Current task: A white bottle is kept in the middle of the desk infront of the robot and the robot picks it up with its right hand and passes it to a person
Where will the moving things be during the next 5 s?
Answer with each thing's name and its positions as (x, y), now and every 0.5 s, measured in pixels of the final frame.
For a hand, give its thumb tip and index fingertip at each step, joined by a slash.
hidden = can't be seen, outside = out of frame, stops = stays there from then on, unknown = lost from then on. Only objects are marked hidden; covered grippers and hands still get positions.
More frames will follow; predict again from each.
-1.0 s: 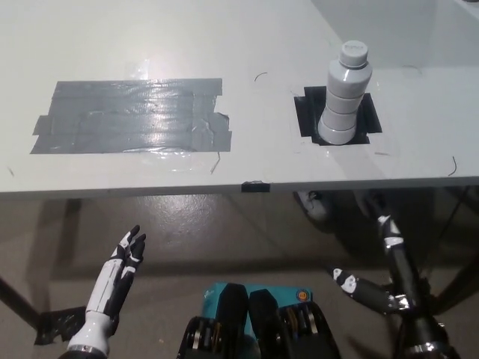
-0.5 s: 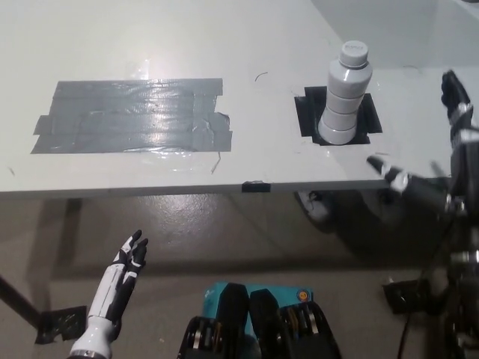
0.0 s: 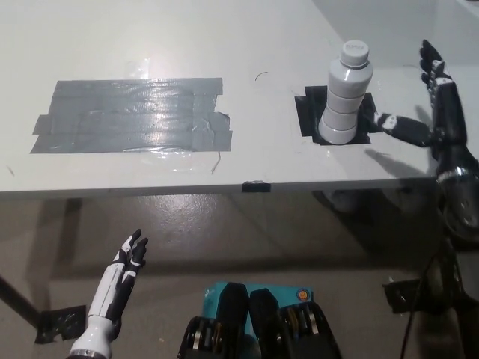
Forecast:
white plastic bottle: (345, 94) (345, 94) (340, 91) (367, 77) (359, 51) (297, 10) (261, 9) (241, 24) (232, 27) (216, 15) hidden
left robot hand: (146, 239)/(140, 230) (147, 237)/(140, 228) (147, 236)/(140, 227) (146, 230)/(140, 221) (146, 228)/(140, 219) (147, 224)/(141, 216) (150, 233)/(143, 215) (157, 236)/(146, 216) (160, 235)/(147, 214) (163, 234)/(148, 212) (164, 233)/(149, 212)
right robot hand: (364, 114)/(425, 40) (329, 112)/(377, 46) (317, 119)/(350, 75) (341, 86)/(365, 81) (335, 60)/(358, 55) (271, 13)/(305, 10) (234, 13)/(263, 1) (223, 41)/(256, 8) (220, 58)/(249, 20) (227, 71)/(251, 21) (255, 89)/(288, 25)
human hand: outside outside outside outside outside outside outside (207, 5)/(216, 21) (202, 9)/(209, 34) (192, 2)/(187, 16) outside

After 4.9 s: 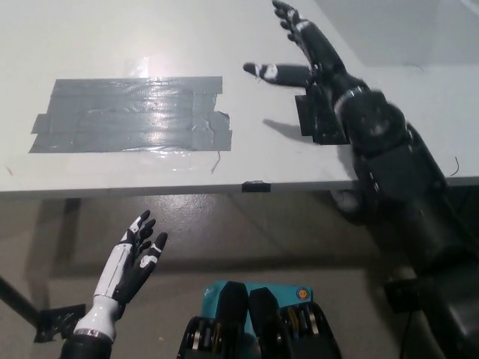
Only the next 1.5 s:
left robot hand: (165, 233)/(149, 211) (163, 233)/(149, 214) (169, 195)/(153, 173) (170, 203)/(153, 179)
right robot hand: (244, 67)/(274, 2) (298, 174)/(345, 118) (338, 203)/(389, 129) (338, 230)/(371, 171)

